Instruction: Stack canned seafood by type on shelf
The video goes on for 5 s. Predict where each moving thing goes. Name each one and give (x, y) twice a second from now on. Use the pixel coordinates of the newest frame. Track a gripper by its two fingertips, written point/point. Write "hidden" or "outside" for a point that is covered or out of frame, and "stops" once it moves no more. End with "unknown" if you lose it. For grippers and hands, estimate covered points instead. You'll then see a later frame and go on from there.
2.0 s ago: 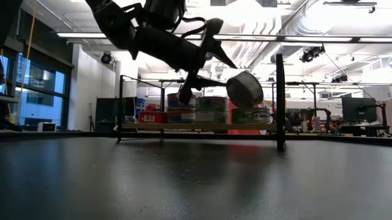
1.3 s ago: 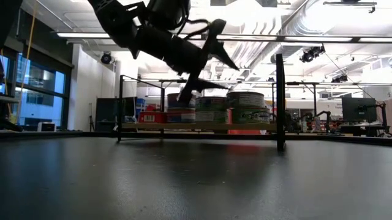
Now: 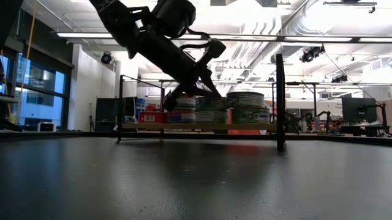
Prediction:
left gripper: (222, 98)/(217, 97) (225, 87)/(223, 88) (228, 95)/(225, 96) (234, 97)/(232, 98) (226, 90)/(223, 92) (219, 73)/(217, 75) (200, 54)/(198, 56) (134, 29)/(133, 32) (105, 41)/(105, 44) (101, 45)/(101, 48) (101, 45)/(101, 48)

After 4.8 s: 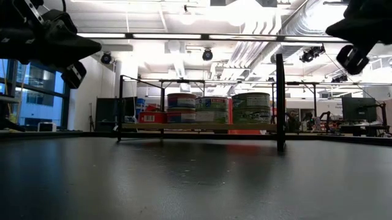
right gripper: (326, 29)/(326, 32) (322, 38)/(322, 42) (318, 51)/(318, 55) (314, 62)/(314, 65) stops

